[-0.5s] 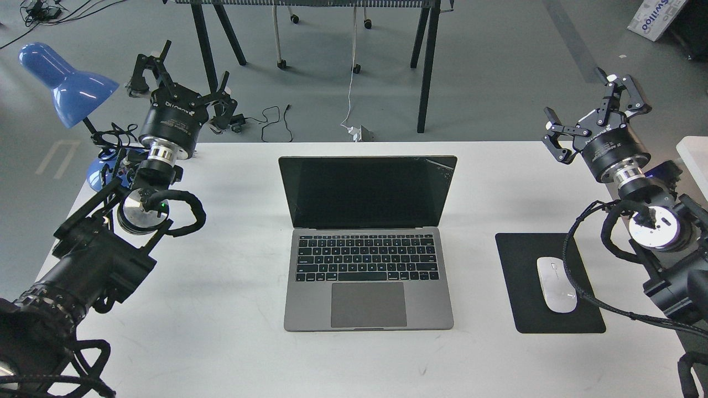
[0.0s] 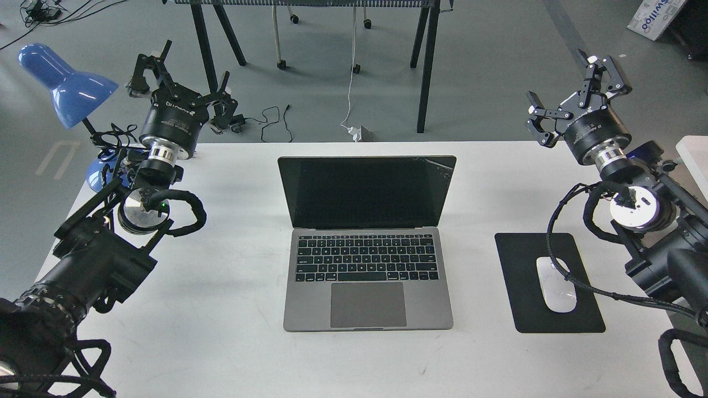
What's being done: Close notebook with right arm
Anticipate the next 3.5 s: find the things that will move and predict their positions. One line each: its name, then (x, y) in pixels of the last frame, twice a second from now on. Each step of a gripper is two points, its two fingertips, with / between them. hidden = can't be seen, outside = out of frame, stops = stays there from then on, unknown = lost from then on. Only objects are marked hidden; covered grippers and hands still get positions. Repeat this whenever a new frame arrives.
gray laptop: (367, 243) (367, 248) (367, 253) (368, 263) (368, 271) (368, 279) stops
robot's right gripper: (580, 54)/(534, 93) (500, 52)/(464, 92) (467, 83)/(436, 126) (453, 143)/(431, 186) (429, 196)/(423, 237) (421, 222)/(420, 261) (427, 226)/(427, 265) (483, 106)/(460, 149)

